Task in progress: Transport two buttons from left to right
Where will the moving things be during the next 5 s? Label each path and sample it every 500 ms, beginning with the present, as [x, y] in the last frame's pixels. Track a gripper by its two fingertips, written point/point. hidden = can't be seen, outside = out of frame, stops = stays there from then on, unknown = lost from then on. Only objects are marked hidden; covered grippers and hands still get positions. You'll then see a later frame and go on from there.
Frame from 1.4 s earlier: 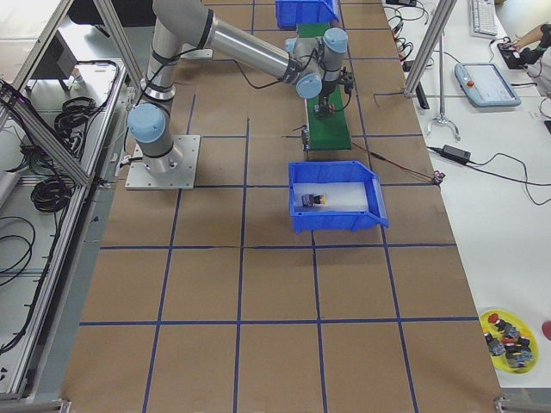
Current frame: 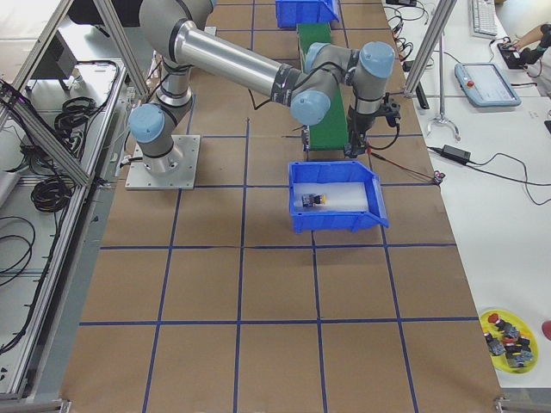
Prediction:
red-capped push button: [356, 150] [353, 176] [351, 196] [348, 199] stops
robot's right gripper: [351, 147]/[353, 156] [348, 180]/[351, 190] [345, 197]/[347, 206] [340, 199]/[343, 209] [341, 189]/[346, 210] [346, 166]/[352, 188] [343, 118]/[347, 137] [324, 73]/[324, 90] [302, 57]/[302, 73] [291, 57]/[291, 73] [290, 54]/[290, 70]

